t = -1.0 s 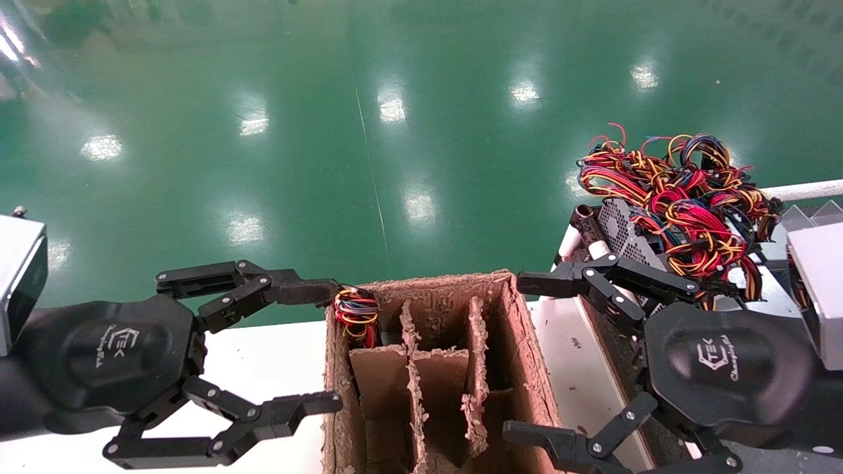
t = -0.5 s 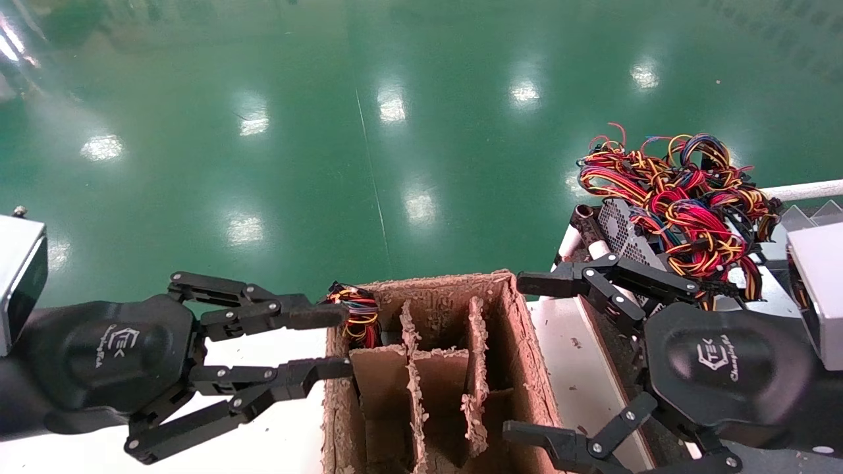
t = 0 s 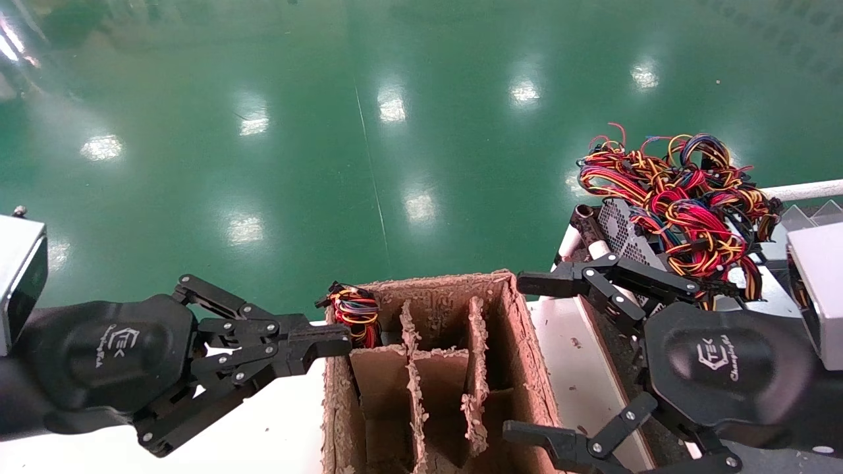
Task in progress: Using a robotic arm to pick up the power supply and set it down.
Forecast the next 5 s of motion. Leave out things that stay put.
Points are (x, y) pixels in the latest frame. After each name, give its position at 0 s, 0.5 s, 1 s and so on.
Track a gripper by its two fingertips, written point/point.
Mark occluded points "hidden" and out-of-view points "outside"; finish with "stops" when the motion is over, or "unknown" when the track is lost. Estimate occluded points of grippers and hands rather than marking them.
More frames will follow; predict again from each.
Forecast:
gray power supply with colored cables: (367, 337) (367, 337) (367, 337) (367, 337) (368, 336) (368, 334) (369, 332) (409, 269) (490, 243) (618, 296) (746, 350)
robot's left gripper: (350, 352)/(350, 332) (350, 348)/(350, 336) (348, 366)/(348, 320) (335, 400)/(336, 294) (322, 422)/(326, 280) stops
robot's right gripper: (507, 427)/(515, 309) (462, 379)/(482, 291) (424, 356)/(450, 285) (369, 349)/(395, 288) (352, 338)/(375, 289) (353, 329)/(366, 301) (358, 309)/(362, 300) (391, 216)/(395, 210) (532, 97)/(536, 90) (773, 133)/(777, 124) outside

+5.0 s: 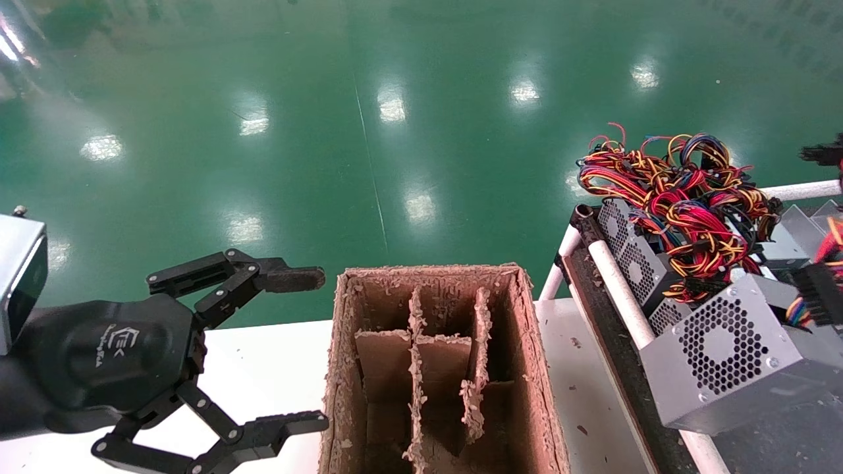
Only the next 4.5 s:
gray power supply with colored cables: (746, 350) (761, 377) (777, 404) (762, 401) (740, 391) (726, 384) stops
robot's right gripper: outside outside outside outside outside outside (778, 324)/(798, 261) (686, 360)/(699, 276) (601, 393)/(608, 294) (529, 423)/(536, 309)

